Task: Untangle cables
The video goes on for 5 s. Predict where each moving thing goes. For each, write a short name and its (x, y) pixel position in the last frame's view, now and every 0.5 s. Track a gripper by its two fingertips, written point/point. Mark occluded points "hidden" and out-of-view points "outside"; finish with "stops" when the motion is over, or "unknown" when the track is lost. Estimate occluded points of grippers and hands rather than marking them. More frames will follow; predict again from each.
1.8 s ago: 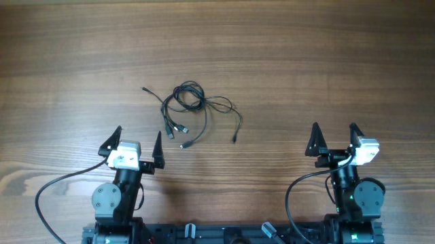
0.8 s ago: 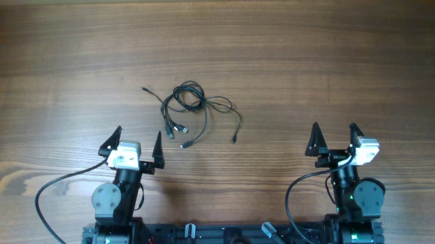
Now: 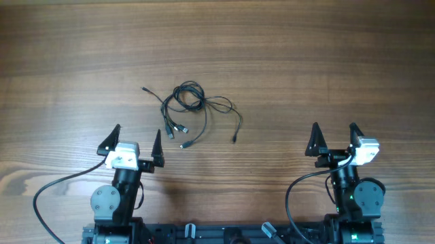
robot's left gripper: (119, 125)/(157, 130) (97, 117)/(140, 118) (153, 110)/(181, 105) (163, 114)/(164, 114) (146, 110)/(146, 110) (136, 88)/(138, 87) (160, 92)/(162, 91) (175, 102)/(186, 97) (163, 102)/(186, 92) (159, 98)/(188, 86) (160, 103)/(188, 91)

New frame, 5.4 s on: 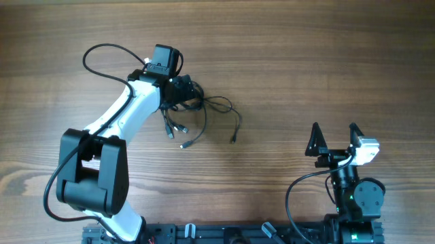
robot's left gripper: (160, 101)/(189, 92) (159, 101)/(189, 92) (159, 102)/(189, 93) (159, 101)/(189, 92) (159, 101)/(189, 92) (160, 98)/(189, 89) (159, 95)/(188, 85) (153, 90)/(182, 81) (161, 98)/(180, 92) (185, 104)/(185, 104) (173, 88)/(173, 88)

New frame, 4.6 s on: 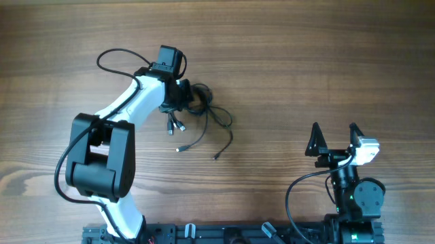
tangled black cables: (198, 113) (184, 108) (194, 117) (200, 122) stops
robot's left gripper: (185, 102)/(185, 102) (174, 89)/(174, 89) (198, 104)/(198, 104) (197, 102)/(197, 102) stops

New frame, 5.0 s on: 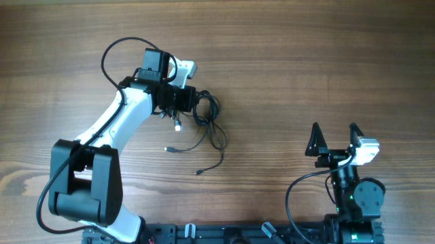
tangled black cables: (199, 122) (199, 122) (199, 122) (200, 122) (201, 120) (205, 113) (210, 106) (215, 105) (211, 100) (209, 104) (209, 105)
robot's left gripper: (197, 100)/(199, 100) (197, 100)/(199, 100) (197, 100)/(198, 100) (190, 95)/(199, 96) (196, 100)/(196, 100) (199, 87)/(199, 87) (203, 90)/(203, 90) (208, 90)/(208, 90) (206, 87)/(207, 87) stops
robot's right gripper: (316, 123)/(351, 124) (316, 123)/(351, 124) (316, 123)/(351, 124) (316, 123)/(351, 124) (314, 123)/(342, 123) (296, 116)/(325, 110) (256, 92)/(260, 97) (224, 90)/(231, 95) (219, 85)/(227, 88) (224, 91)/(233, 90) (220, 92)/(230, 90)

